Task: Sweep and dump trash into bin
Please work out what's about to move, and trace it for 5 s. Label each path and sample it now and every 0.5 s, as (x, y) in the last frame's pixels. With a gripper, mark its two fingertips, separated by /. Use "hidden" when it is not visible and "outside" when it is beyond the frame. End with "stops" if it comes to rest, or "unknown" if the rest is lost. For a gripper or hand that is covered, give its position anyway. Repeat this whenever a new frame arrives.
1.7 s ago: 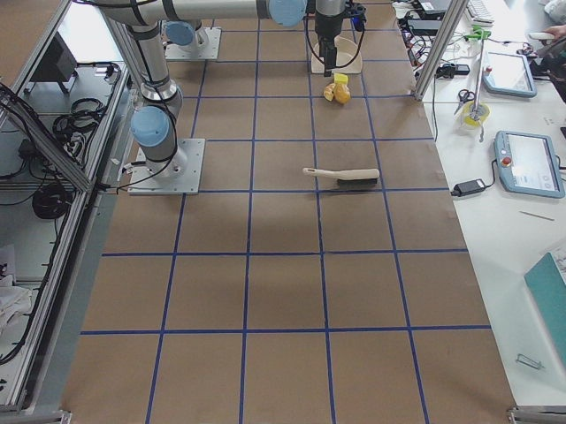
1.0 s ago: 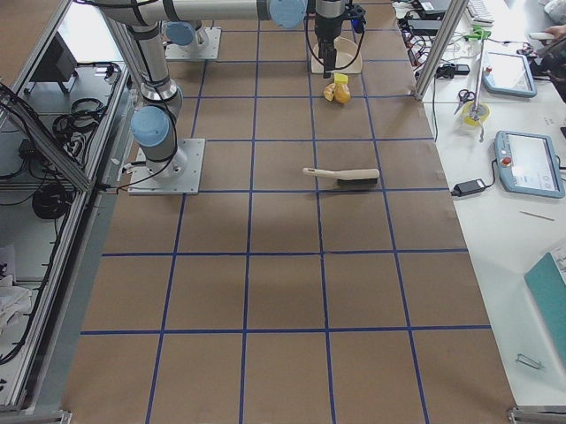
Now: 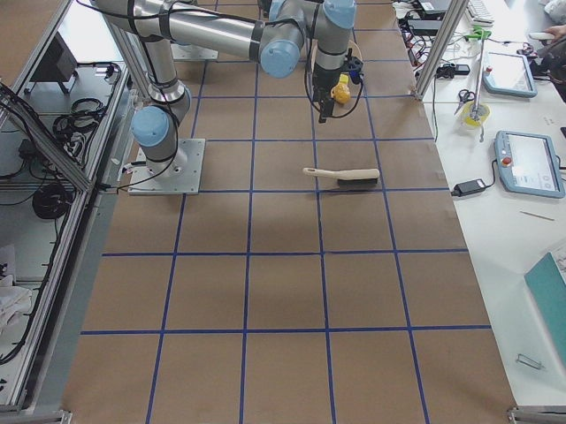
cream hand brush with black bristles: (345, 177) (345, 177) (345, 177) (345, 177) (345, 177) (345, 177) (345, 177) (347, 172) (352, 160) (357, 147) (357, 131)
robot's left gripper: outside/(326, 6) (341, 13)/(335, 24) (345, 18)/(333, 27) (349, 22)/(331, 25) (344, 26)/(326, 25) (345, 26)/(327, 27) (344, 30)/(326, 31) (344, 31)/(328, 33) (339, 33)/(333, 34) stops
robot's right gripper: (316, 100)/(322, 120) (310, 133)/(315, 153) (313, 147)/(318, 168) (316, 157)/(321, 177) (315, 161)/(320, 181) (314, 164)/(319, 183) (314, 168)/(317, 182) (314, 170)/(316, 181) (315, 174)/(316, 179) (326, 158)/(328, 164) (329, 126)/(330, 131)

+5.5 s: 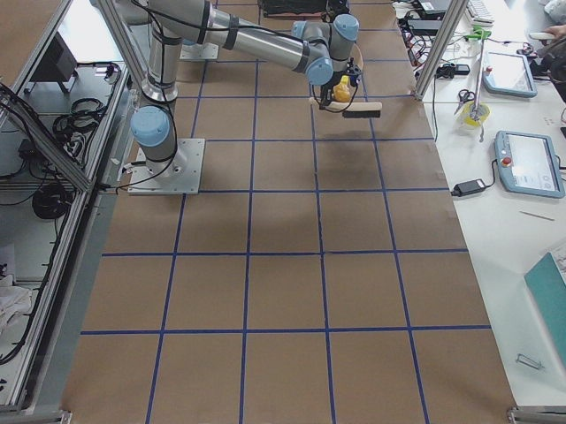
cream hand brush with black bristles: (349, 108) (342, 101) (333, 98) (330, 89) (329, 80) (327, 70) (328, 65) (328, 62) (333, 69) (341, 85) (349, 101)
beige dustpan: (336, 53) (336, 53) (336, 53) (336, 53) (336, 53) (336, 53) (336, 53) (336, 53) (339, 44) (343, 28) (348, 12)
yellow sponge: (341, 79) (341, 79) (341, 79) (339, 73) (337, 65) (334, 57) (333, 54) (333, 53) hidden hidden hidden
orange-yellow bread roll: (342, 94) (342, 92) (342, 90) (344, 82) (346, 73) (349, 64) (350, 61) (351, 60) hidden hidden hidden
small croissant: (329, 91) (329, 90) (330, 89) (328, 82) (326, 72) (324, 62) hidden hidden hidden hidden hidden
robot's left gripper: (339, 34)/(333, 34) (339, 33)/(332, 34) (338, 33)/(332, 34) (338, 33)/(332, 33) (338, 33)/(332, 33) (339, 32)/(332, 33) (339, 32)/(332, 33) (339, 33)/(332, 33) (339, 32)/(333, 32) (340, 30)/(333, 30) (335, 14)/(329, 15)
robot's right gripper: (322, 105)/(322, 110) (313, 95)/(313, 100) (307, 94)/(307, 98) (301, 87)/(301, 91) (302, 76)/(301, 80) (305, 64)/(304, 68) (303, 53)/(302, 57) (302, 50)/(301, 54) (304, 54)/(303, 58) (315, 65)/(314, 70) (319, 94)/(319, 98)

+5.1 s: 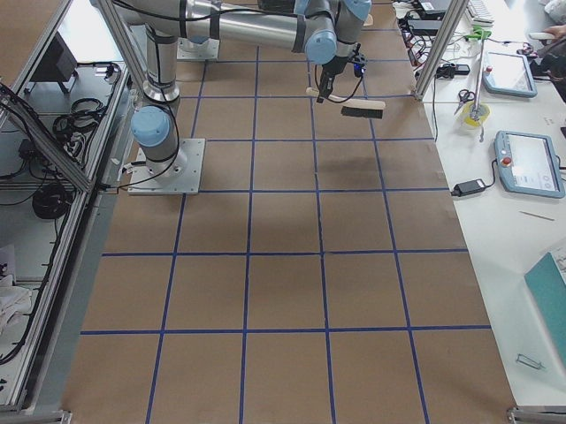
cream hand brush with black bristles: (350, 104) (349, 127) (348, 151) (347, 168) (346, 176) (346, 177) (345, 178) (344, 178) (339, 178) stops
beige dustpan: (348, 9) hidden hidden hidden hidden hidden hidden hidden (347, 0) (349, 12) (350, 26)
robot's left gripper: (334, 10)/(328, 11) outside outside outside outside outside outside outside outside outside (355, 9)/(349, 11)
robot's right gripper: (319, 98)/(319, 103) (317, 127)/(317, 132) (316, 153)/(317, 159) (317, 166)/(318, 171) (316, 172)/(316, 177) (316, 172)/(316, 177) (315, 172)/(315, 178) (315, 171)/(315, 179) (316, 167)/(317, 180) (323, 147)/(324, 168) (321, 118)/(323, 137)

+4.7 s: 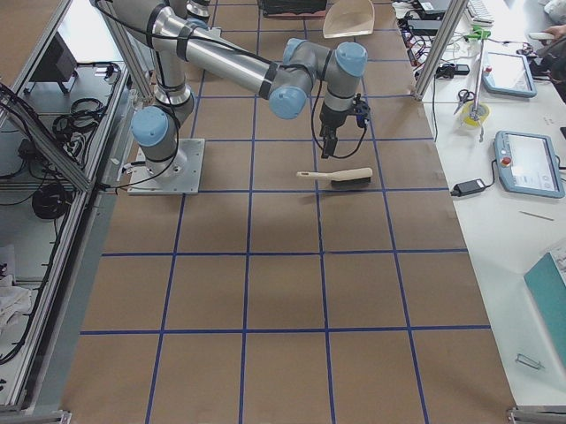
beige dustpan: (349, 17) (351, 31) (347, 39) (343, 45) (338, 52) stops
robot's left gripper: outside (352, 17)/(346, 19) (347, 28)/(340, 28) (344, 30)/(338, 30) (342, 32)/(336, 32) (343, 32)/(335, 32) (349, 27)/(331, 27) (342, 11)/(324, 14) outside outside outside
robot's right gripper: (323, 139)/(324, 159) (319, 103)/(321, 122) (312, 79)/(317, 96) (311, 69)/(314, 87) (309, 65)/(312, 83) (308, 65)/(310, 82) (307, 65)/(310, 82) (307, 65)/(310, 83) stops

